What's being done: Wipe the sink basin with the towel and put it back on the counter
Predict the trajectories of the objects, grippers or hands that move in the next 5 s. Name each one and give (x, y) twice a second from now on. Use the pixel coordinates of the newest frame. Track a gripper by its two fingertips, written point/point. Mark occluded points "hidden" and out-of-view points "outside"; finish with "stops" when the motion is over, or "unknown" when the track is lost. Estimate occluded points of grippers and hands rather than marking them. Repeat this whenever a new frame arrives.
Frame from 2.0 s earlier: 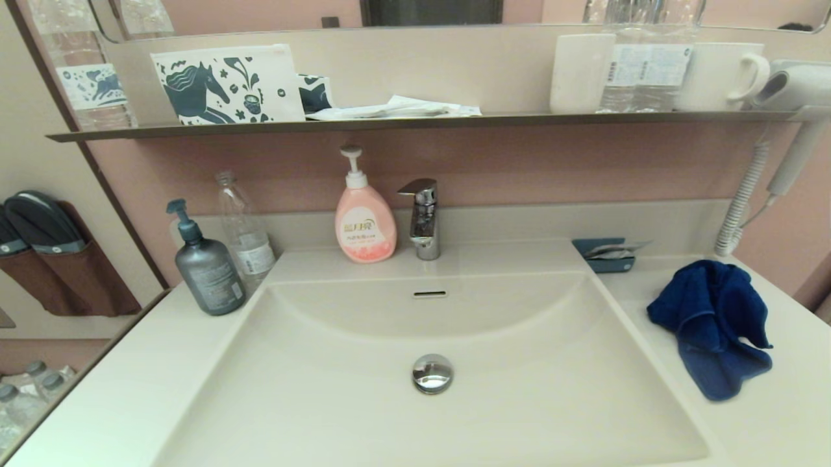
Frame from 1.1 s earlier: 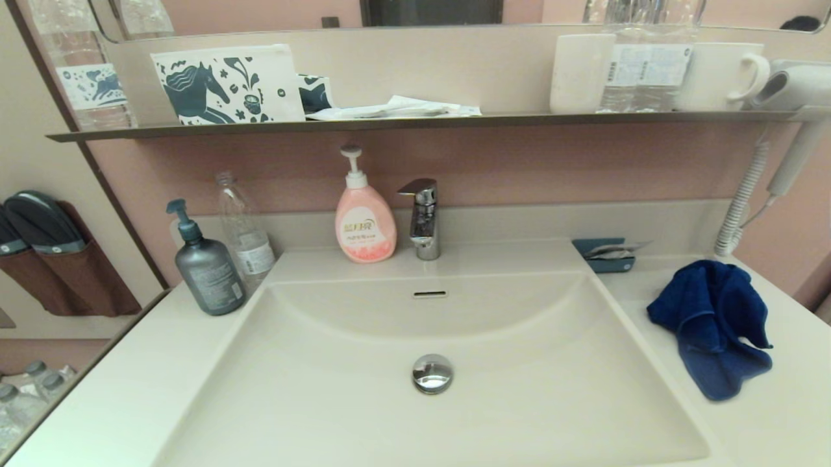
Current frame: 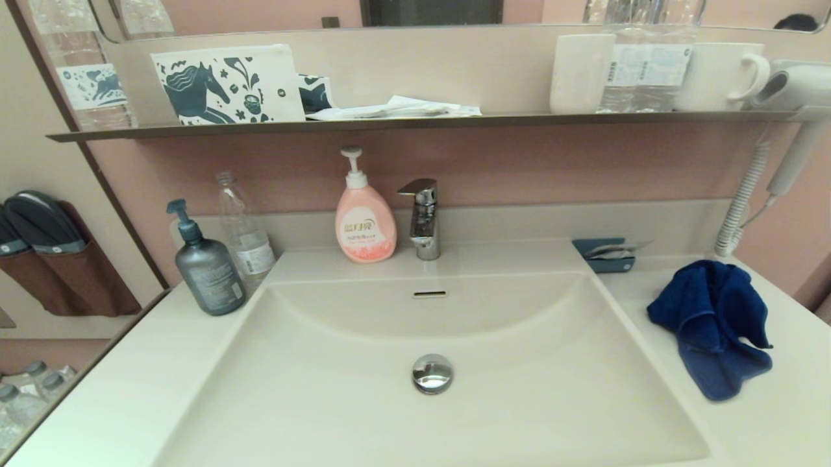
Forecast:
robot's left gripper: outside (48, 349)/(49, 350) (217, 234)/(219, 234) (348, 197)/(349, 197) (399, 196)/(400, 196) (419, 207)/(420, 207) (411, 198)/(412, 199) (408, 170)/(409, 170) (407, 161)/(408, 161) (400, 160)/(401, 160) (402, 149)/(403, 149)

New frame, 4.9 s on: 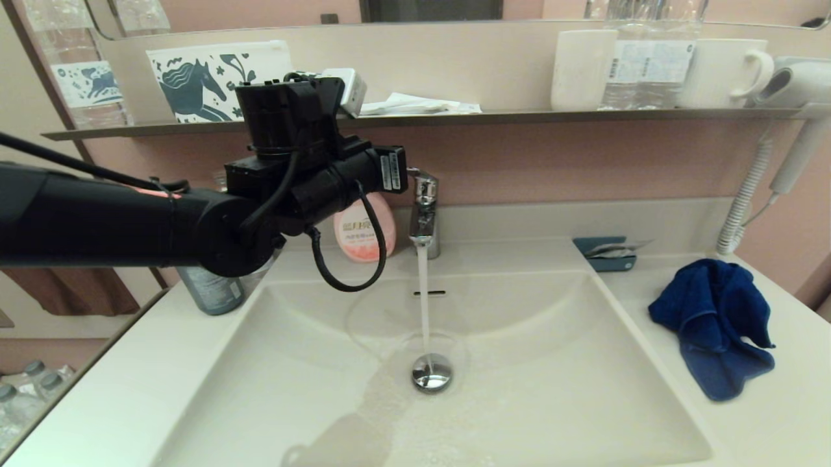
robot's left gripper: (401, 149)/(402, 149) (412, 152)/(413, 152) (423, 161)/(424, 161) (424, 192)/(425, 192) (405, 194)/(406, 194) (314, 202)/(315, 202) (141, 228)/(143, 228) outside outside outside outside

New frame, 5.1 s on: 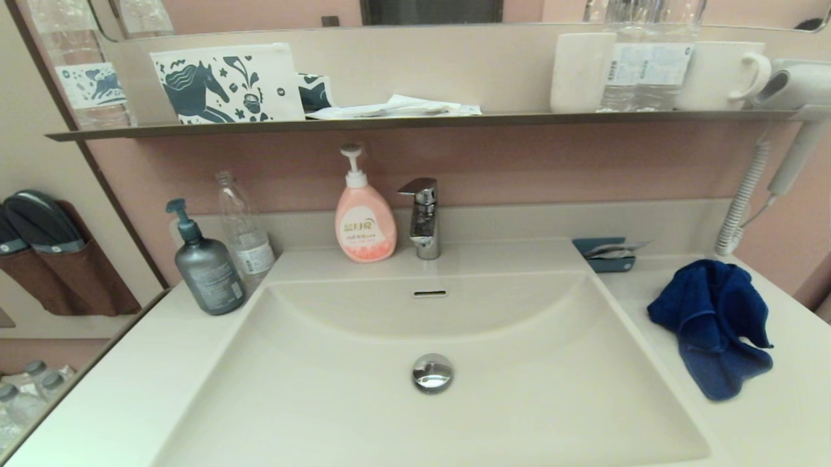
robot's right gripper: outside outside outside outside outside outside outside (799, 295)/outside (733, 289)/(796, 287) (690, 286)/(749, 280) (671, 289)/(730, 279)

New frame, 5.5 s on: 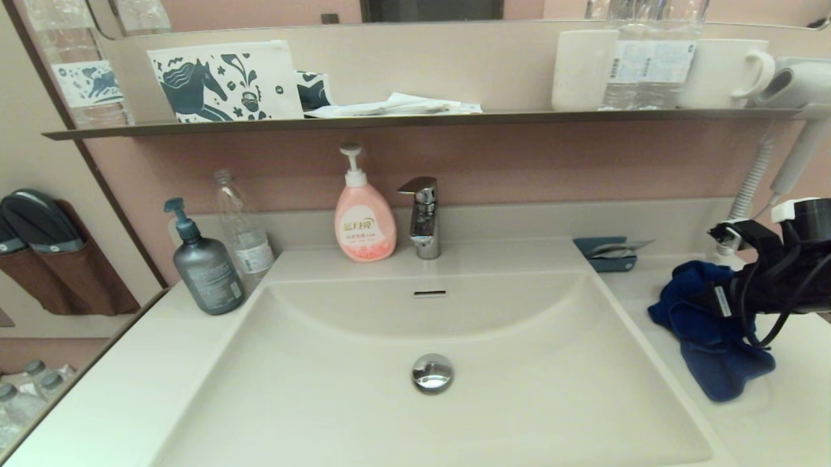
blue towel: (713, 327) (727, 326) (765, 305) (783, 277) (742, 281) (651, 310) (565, 367) (548, 411) (526, 419) (467, 424) (394, 421)
robot's right gripper: (676, 293)/(708, 288) (718, 286)/(720, 286) (784, 254)/(787, 253) outside (809, 194)/(812, 195) (672, 223)/(674, 224) (558, 303)/(560, 303) (540, 374)/(542, 374) (499, 415)/(501, 415) (438, 426)/(440, 425) (363, 423)/(365, 423)

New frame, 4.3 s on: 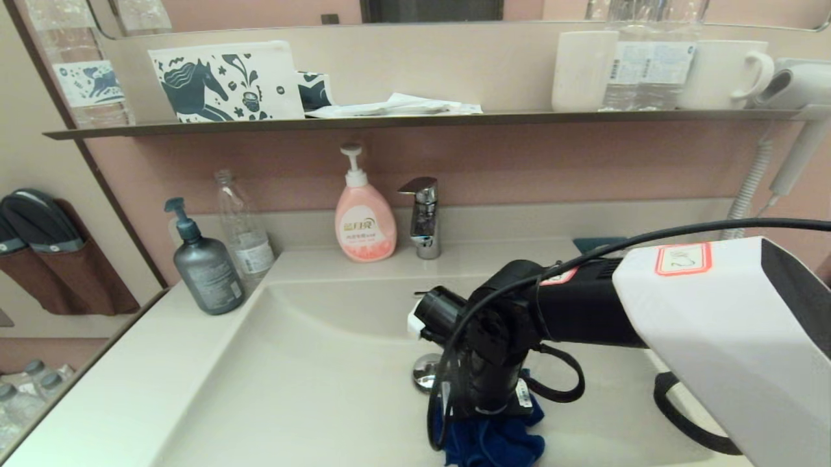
blue towel: (491, 425) (419, 422) (355, 414) (344, 387) (369, 361) (408, 353) (448, 345) (489, 347) (517, 371) (511, 395) (478, 404)
robot's right gripper: (460, 423)/(463, 423) (385, 431)/(387, 431) (330, 410)/(332, 410) (324, 365)/(326, 364) (374, 333)/(376, 333) (425, 334)/(426, 333) (489, 335)/(491, 335) (530, 350)/(531, 350) (556, 393)/(558, 392) (538, 429)/(540, 428) (481, 419)/(483, 418)

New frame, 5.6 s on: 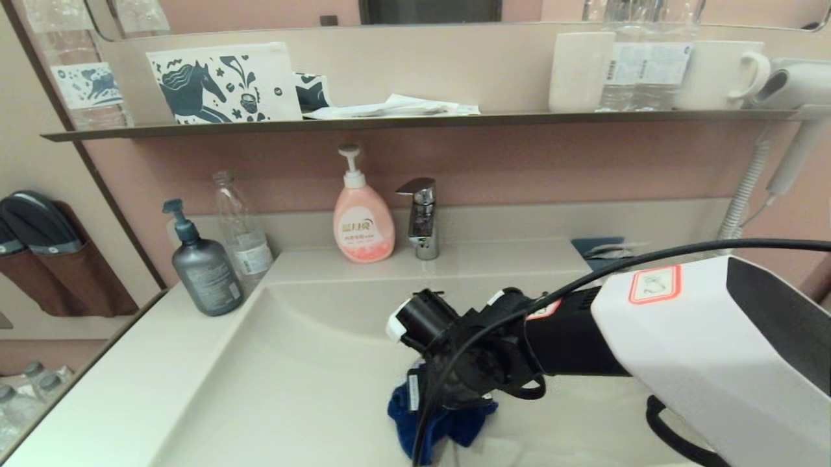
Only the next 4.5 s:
blue towel: (438, 414) (406, 393) (374, 372) (369, 355) (416, 348) (473, 342) (534, 350) (533, 376) (428, 383) (319, 394)
robot's right gripper: (419, 392)/(421, 392) (347, 392)/(349, 392) (323, 359)/(325, 359) (381, 328)/(383, 327) (445, 314)/(447, 313) (514, 309)/(516, 309) (564, 332)/(565, 332) (549, 350)/(551, 350) (448, 318)/(451, 318) (301, 324)/(303, 324)

